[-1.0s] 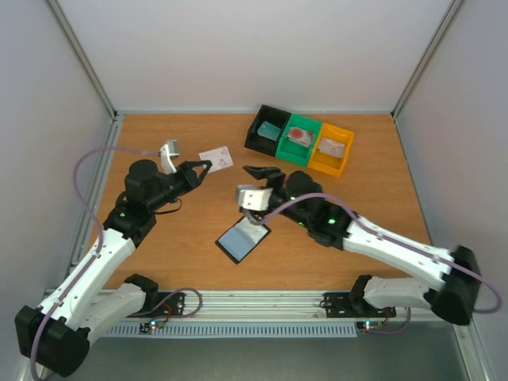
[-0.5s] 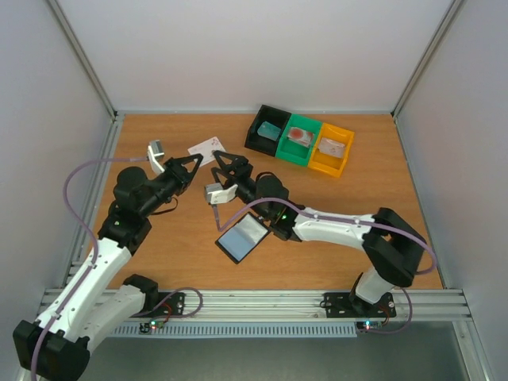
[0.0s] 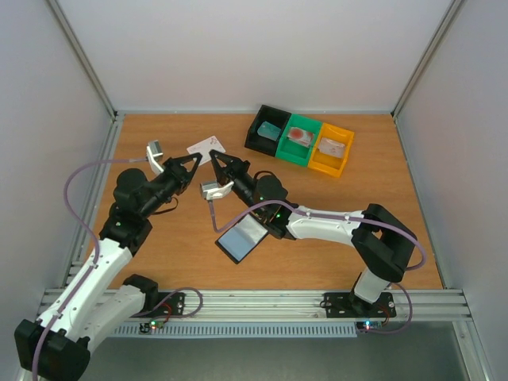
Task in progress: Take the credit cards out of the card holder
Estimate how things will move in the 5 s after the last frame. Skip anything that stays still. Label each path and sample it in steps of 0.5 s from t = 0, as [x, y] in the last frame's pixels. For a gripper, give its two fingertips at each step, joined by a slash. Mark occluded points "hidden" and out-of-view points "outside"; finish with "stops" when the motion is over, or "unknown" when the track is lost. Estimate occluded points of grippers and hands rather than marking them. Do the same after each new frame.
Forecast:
white card with pink pattern: [206, 150] [228, 135] [327, 148] [331, 148] [331, 148] [330, 148] hidden [332, 146] stops
robot's left gripper: [199, 155]/[199, 155] [192, 172]/[201, 158] [166, 220]/[183, 201] [163, 215]/[181, 197] [162, 216]/[180, 198] [163, 217]/[181, 199] [164, 218]/[181, 199] [163, 216]/[181, 199] [150, 197]/[178, 190] [141, 198]/[172, 199] [142, 183]/[172, 184]
robot's right gripper: [210, 153]/[210, 153] [228, 142]/[228, 142] [326, 128]/[326, 128] [334, 139]/[334, 139] [335, 136]/[335, 136] [332, 140]/[332, 139] [331, 149]/[329, 137] [329, 130]/[342, 103] [344, 166]/[374, 155] [343, 185]/[373, 180] [335, 189]/[363, 184]

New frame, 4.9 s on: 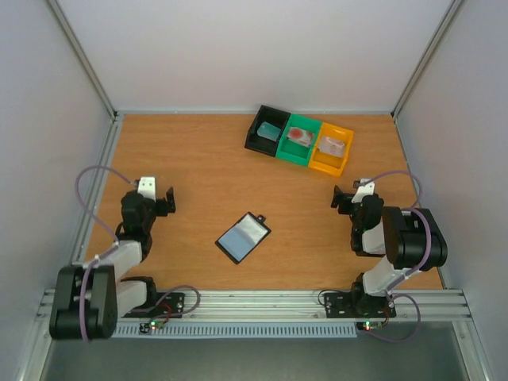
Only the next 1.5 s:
robot's left gripper: [142, 188]/[171, 188] [155, 170]/[182, 174] [160, 168]/[186, 174] [160, 170]/[187, 175]
robot's right gripper: [336, 189]/[364, 184] [331, 178]/[359, 171] [330, 179]/[356, 170] [336, 179]/[364, 173]

